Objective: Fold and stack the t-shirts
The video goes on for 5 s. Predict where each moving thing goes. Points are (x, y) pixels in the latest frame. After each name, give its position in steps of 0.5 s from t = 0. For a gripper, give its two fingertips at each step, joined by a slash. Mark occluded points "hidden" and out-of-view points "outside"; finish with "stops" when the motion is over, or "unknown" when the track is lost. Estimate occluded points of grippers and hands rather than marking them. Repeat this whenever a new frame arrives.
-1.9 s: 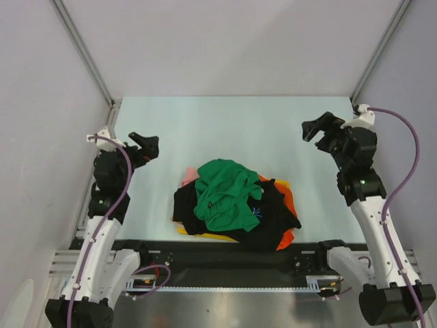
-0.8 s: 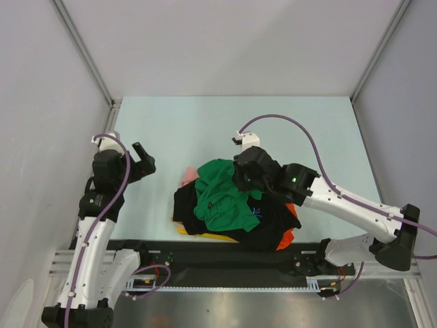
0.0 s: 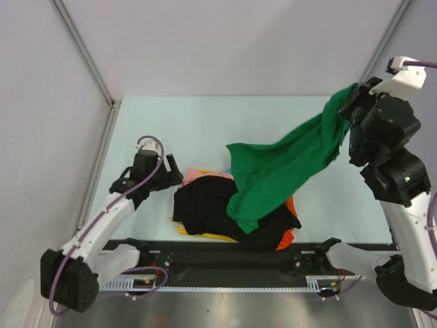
green t-shirt: (283, 161) (290, 187) (269, 157) (276, 155) (290, 168) (282, 168) (279, 168) (267, 162) (228, 135) (245, 168) (247, 173)
yellow tray piled with black, pink and orange shirts: (236, 208) (236, 208) (210, 183) (182, 159) (155, 141) (133, 132) (127, 128) stops
robot's left gripper: (163, 182)/(182, 176) (193, 187)/(193, 187) (169, 177)/(170, 177) (136, 169)/(136, 168) (120, 169)/(120, 168) (105, 164)/(104, 163) (112, 169)/(101, 150) (103, 183)/(102, 161) (101, 175)/(111, 156) (137, 170)/(154, 159) (139, 175)/(160, 166)
robot's right gripper: (354, 87)/(354, 87) (368, 120)/(368, 120) (350, 123)/(350, 123) (371, 130)/(371, 130) (348, 141)/(348, 141) (318, 154)/(318, 154) (307, 154)/(307, 154) (283, 136)/(283, 136) (265, 70)/(265, 70) (315, 154)/(333, 170) (225, 190)/(246, 191)

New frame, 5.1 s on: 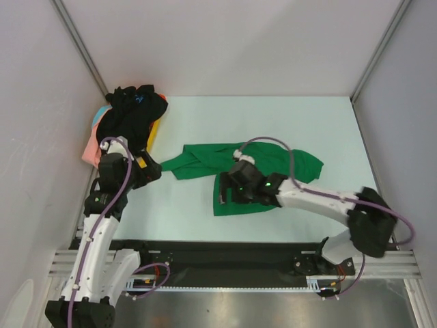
green t-shirt: (247, 173) (247, 173) (248, 172) (250, 168) (245, 169) (244, 169) (244, 169) (248, 164) (247, 161) (236, 173) (242, 177)
robot's left gripper: (139, 175)/(160, 167) (139, 175)/(160, 167) (139, 175)/(160, 167) (151, 180)/(169, 170) (158, 181)/(175, 170) (160, 185)/(173, 177) (165, 177)/(165, 177) (159, 166)/(159, 166) (123, 137)/(123, 137) (80, 117)/(80, 117) (150, 100)/(150, 100)
robot's right gripper: (219, 198)/(240, 197) (206, 202)/(223, 199) (228, 202)/(228, 202) (285, 176)/(285, 176) (294, 184)/(294, 184) (294, 184)/(294, 184) (293, 185)/(293, 185) (299, 173)/(299, 173) (333, 149)/(333, 149) (409, 111)/(409, 111) (323, 74)/(323, 74)

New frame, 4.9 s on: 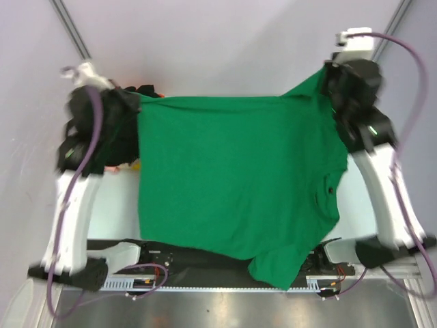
green t-shirt: (239, 176) (256, 183) (257, 180) (257, 179) (259, 170) (262, 163) stops
robot's left gripper: (139, 95)/(139, 95) (167, 134)/(185, 126) (162, 153)/(181, 145) (178, 168)/(196, 162) (184, 145)/(200, 139) (174, 121)/(190, 114) (175, 170)/(194, 166) (192, 214)/(208, 212) (204, 219)/(208, 218) (202, 211)/(202, 211) (196, 210)/(196, 210)
robot's right gripper: (332, 69)/(332, 69) (283, 107)/(302, 106) (296, 134)/(317, 139) (286, 152)/(304, 156) (286, 134)/(303, 138) (283, 119)/(299, 128) (308, 143)/(325, 158) (329, 169)/(343, 187) (329, 187)/(341, 207) (324, 197)/(329, 207) (323, 200)/(323, 200)

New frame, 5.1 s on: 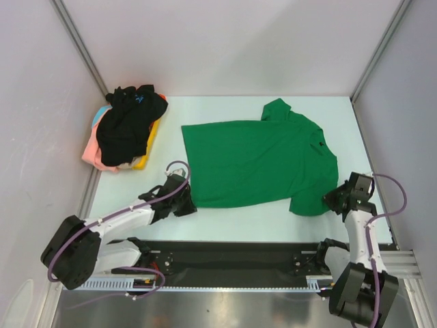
green t-shirt: (262, 161) (259, 153) (258, 145) (257, 143) (256, 143) (256, 146) (253, 156) (252, 167) (252, 172) stops
robot's left gripper: (195, 209)/(195, 209) (196, 184)/(196, 184) (191, 166)/(191, 166) (177, 166)/(195, 157) (186, 184)/(203, 177) (200, 174)/(200, 174) (176, 137)/(176, 137) (173, 195)/(173, 195) (164, 201)/(181, 190) (150, 176)/(172, 171) (150, 177)/(172, 172)
robot's right gripper: (323, 197)/(323, 197) (319, 161)/(319, 161) (316, 130)/(316, 130) (307, 128)/(319, 141) (325, 146)/(334, 158) (327, 152)/(327, 152) (333, 134)/(333, 134) (330, 195)/(330, 195) (334, 173)/(342, 193) (287, 111)/(303, 120) (277, 116)/(291, 122)

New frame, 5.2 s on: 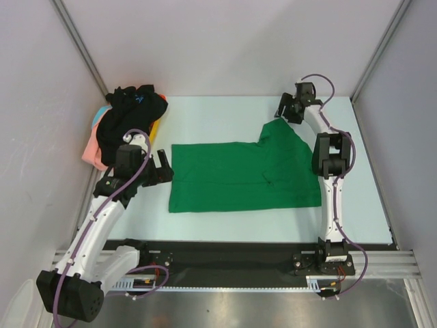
green t-shirt: (252, 174) (252, 174) (252, 175) (252, 174) (252, 174) (252, 176) (252, 181) (252, 182) (252, 184) stops
robot's left gripper: (150, 177)/(172, 172) (151, 179)/(173, 172) (168, 152)/(185, 145) (172, 148)/(185, 143) (177, 145)/(181, 143) (179, 148)/(179, 148) (176, 159)/(176, 159) (176, 151)/(176, 151) (174, 151)/(174, 151) (161, 176)/(181, 169) (166, 181)/(186, 175)
robot's right gripper: (275, 117)/(288, 121) (279, 122)/(279, 122) (279, 133)/(279, 133) (279, 127)/(279, 127) (280, 130)/(280, 130) (295, 138)/(295, 138) (310, 150)/(310, 150) (315, 162)/(315, 162) (321, 164)/(321, 164) (319, 174)/(329, 188) (312, 176)/(324, 191)

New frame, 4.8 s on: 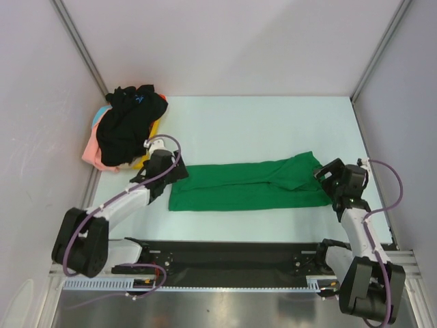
green t-shirt: (253, 186) (251, 186) (246, 182) (246, 168) (248, 166) stops
robot's left gripper: (165, 175)/(185, 169) (175, 182)/(183, 179) (181, 180)/(181, 180) (196, 195)/(196, 195) (244, 219)/(244, 219) (246, 231)/(258, 230) (217, 232)/(232, 230) (207, 218)/(229, 219) (204, 211)/(225, 211) (212, 225)/(232, 227) (222, 224)/(239, 225)
robot's right gripper: (315, 171)/(327, 186) (308, 179)/(316, 187) (304, 174)/(304, 174) (284, 134)/(284, 134) (238, 115)/(238, 115) (247, 113)/(247, 113) (248, 107)/(262, 111) (273, 96)/(293, 104) (276, 183)/(296, 192) (269, 219)/(289, 225) (274, 222)/(280, 225)

